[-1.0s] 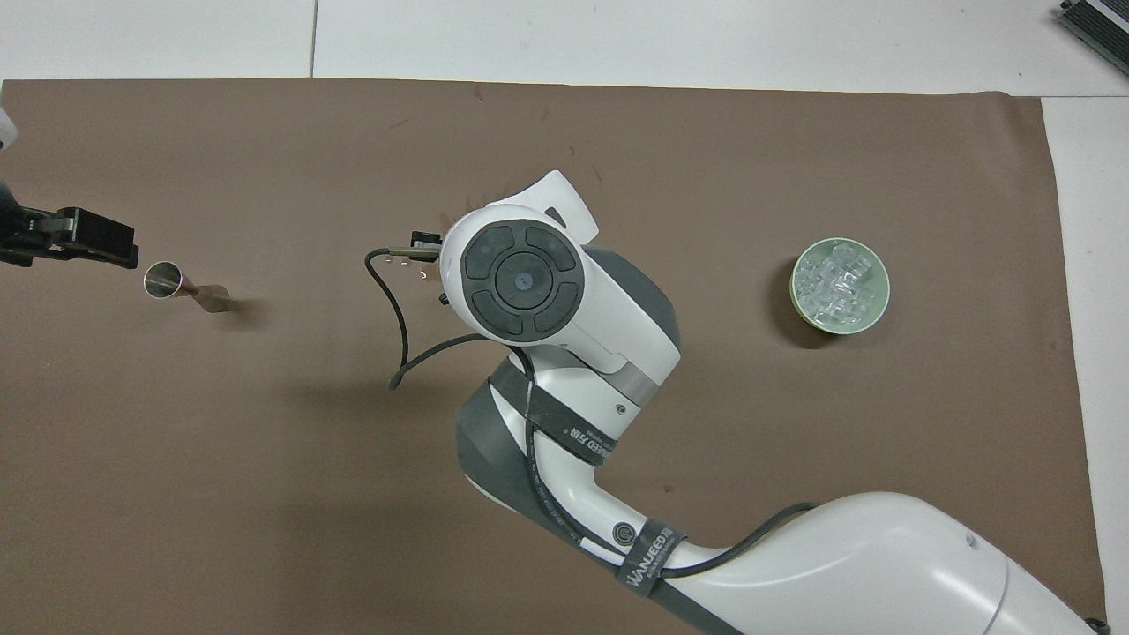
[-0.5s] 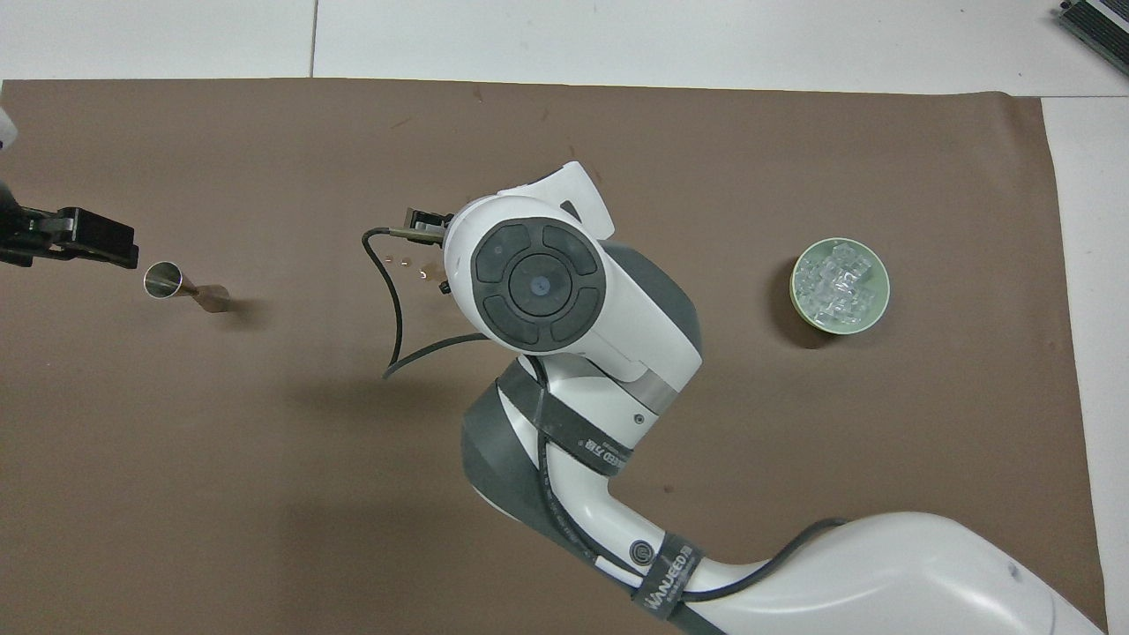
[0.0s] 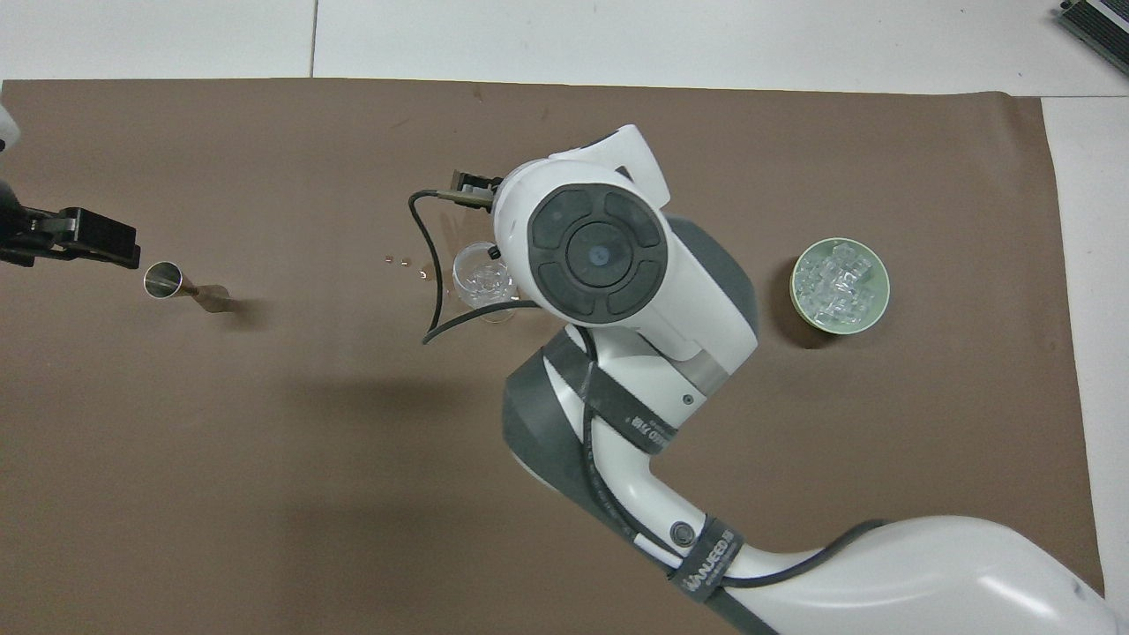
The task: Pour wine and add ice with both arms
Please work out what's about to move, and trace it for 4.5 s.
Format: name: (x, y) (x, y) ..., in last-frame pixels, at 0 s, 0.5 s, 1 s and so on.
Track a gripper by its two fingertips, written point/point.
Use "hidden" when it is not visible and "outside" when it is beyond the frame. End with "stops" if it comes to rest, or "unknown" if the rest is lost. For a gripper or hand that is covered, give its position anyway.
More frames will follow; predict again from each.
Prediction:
robot's left gripper: (132, 257)/(33, 255) (132, 257)/(33, 255) (129, 239)/(30, 238) (128, 232)/(28, 234) (128, 229)/(29, 236) (129, 237)/(30, 243) stops
robot's right gripper: (642, 176)/(565, 148) (776, 177)/(694, 146) (919, 205)/(826, 182) (1073, 255)/(967, 241) outside/(1028, 297) outside/(1023, 305) (1115, 318)/(1010, 306) (1112, 324)/(1009, 311) (1112, 331)/(1008, 318) (1111, 338)/(1007, 326)

